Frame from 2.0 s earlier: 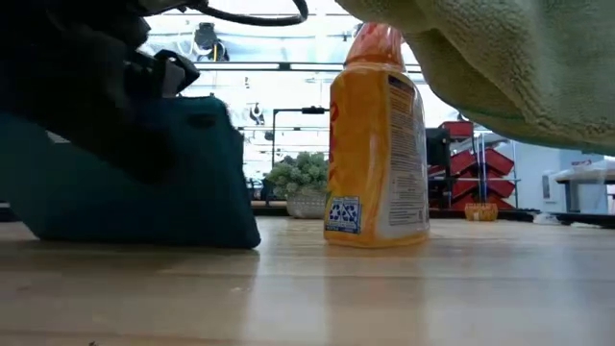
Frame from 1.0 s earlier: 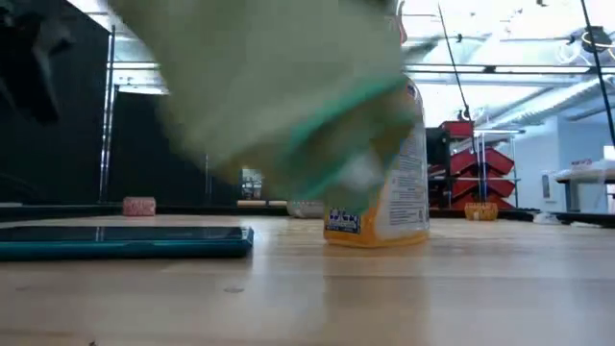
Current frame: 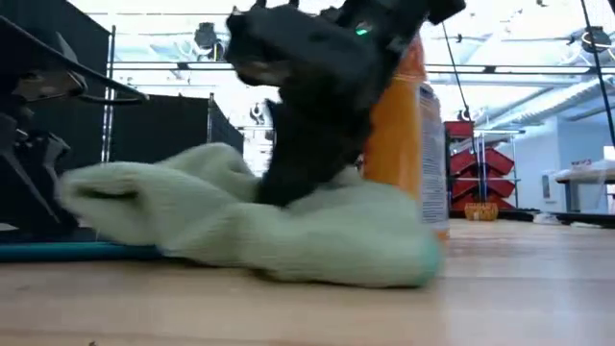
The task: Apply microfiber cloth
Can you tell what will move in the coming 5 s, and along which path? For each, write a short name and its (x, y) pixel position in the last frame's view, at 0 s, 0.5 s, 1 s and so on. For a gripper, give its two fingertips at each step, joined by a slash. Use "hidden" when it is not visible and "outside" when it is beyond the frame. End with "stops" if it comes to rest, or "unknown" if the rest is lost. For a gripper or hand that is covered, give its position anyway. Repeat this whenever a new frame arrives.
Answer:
teal tablet: (129, 244) (130, 245) (132, 245) (131, 245) (135, 245) (135, 245) (136, 245) (136, 245) (136, 248) (125, 253) (114, 257)
pale green microfiber cloth: (252, 221) (228, 215) (228, 215) (183, 220) (268, 226) (217, 226) (153, 131) (155, 178) (228, 214) (325, 223) (454, 222)
orange spray bottle: (404, 132) (418, 132) (427, 132) (427, 132) (427, 132) (427, 132) (427, 132) (422, 132) stops
left gripper: (53, 236)/(77, 229) (55, 236)/(79, 229) (58, 235)/(82, 228) (58, 236)/(82, 228) (58, 236)/(82, 229) (58, 236)/(82, 229) (58, 234)/(82, 227) (56, 236)/(80, 229) (56, 235)/(80, 229) (54, 236)/(77, 229) (36, 172)/(61, 173)
right gripper: (258, 213)/(271, 210) (238, 207)/(252, 204) (231, 205)/(244, 201) (184, 210)/(198, 206) (269, 219)/(282, 215) (229, 217)/(242, 214) (144, 59)/(158, 58) (159, 168)/(172, 165) (232, 213)/(245, 210) (386, 197)/(401, 193) (521, 189)/(536, 186)

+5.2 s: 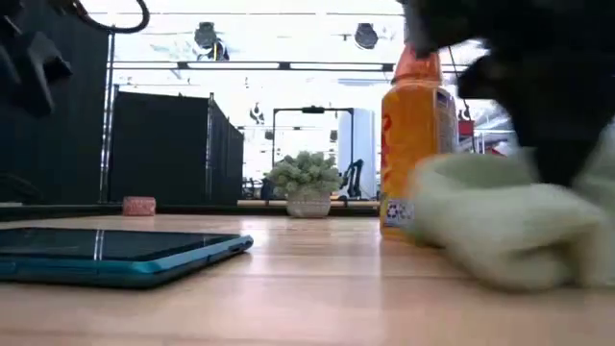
pale green microfiber cloth: (524, 219) (571, 193) (569, 211) (563, 223) stops
left gripper: (19, 108)/(46, 115) (42, 90)/(65, 93) (88, 79)/(108, 82) (133, 81)/(147, 84) (171, 92)/(182, 93) (193, 90)/(203, 88) (196, 91)/(205, 88) (173, 87)/(183, 84) (144, 79)/(154, 73) (136, 80)/(146, 73) (134, 80)/(143, 73)
right gripper: (552, 196)/(567, 192) (542, 62)/(575, 40) outside outside (467, 70)/(479, 67) (477, 81)/(484, 70) (478, 90)/(485, 86) (477, 78)/(483, 72) (485, 66)/(492, 62) (492, 72)/(498, 67) (493, 76)/(499, 71)

